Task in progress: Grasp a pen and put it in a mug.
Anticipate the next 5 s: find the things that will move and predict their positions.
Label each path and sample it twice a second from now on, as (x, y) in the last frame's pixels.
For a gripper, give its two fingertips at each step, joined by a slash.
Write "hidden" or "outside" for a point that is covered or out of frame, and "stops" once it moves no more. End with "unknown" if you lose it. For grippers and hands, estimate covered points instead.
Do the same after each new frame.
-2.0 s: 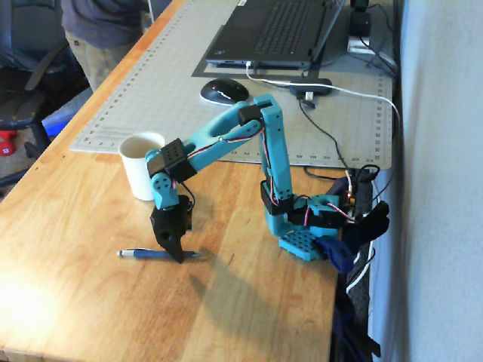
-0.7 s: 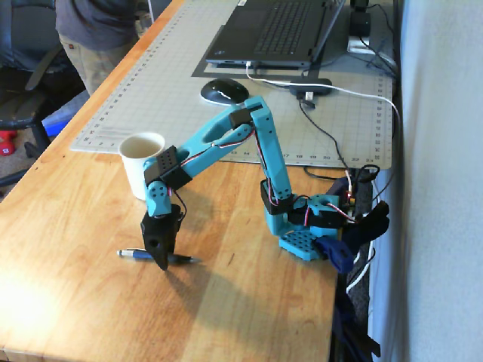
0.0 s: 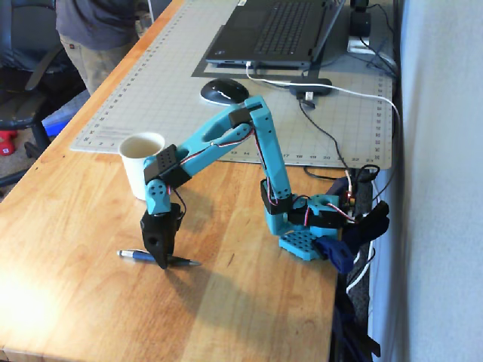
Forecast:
blue and silver pen: (159, 259) (158, 256) (158, 256) (158, 256) (157, 257) (155, 257) (155, 257) (156, 254) (157, 254) (121, 207) (86, 160)
gripper: (165, 269)/(169, 261) (150, 247)/(155, 239) (148, 246)/(153, 238) (159, 265)/(163, 257) (158, 266)/(161, 257) (156, 262)/(160, 253) (157, 263)/(161, 254) (162, 262)/(165, 256) (162, 262)/(164, 257) (129, 222)/(132, 219) (89, 168)/(89, 163)

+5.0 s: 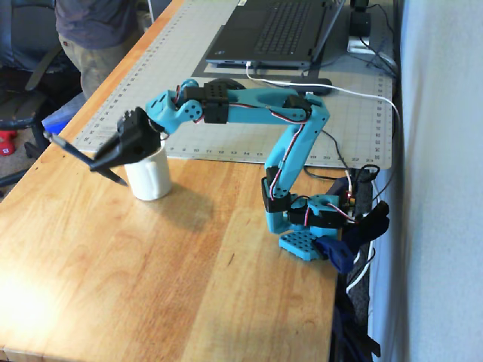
blue and silver pen: (86, 160) (99, 129) (113, 99) (121, 111) (129, 134) (136, 157) (137, 161) stops
gripper: (89, 168)/(89, 163) (62, 93)/(65, 89) (108, 99)/(111, 96) (121, 107)/(125, 104) (116, 119)/(120, 115) (116, 119)/(121, 113) (120, 120)/(122, 110) (169, 156)/(163, 148) (202, 189)/(201, 188) (215, 202)/(214, 202) (222, 214)/(221, 214)

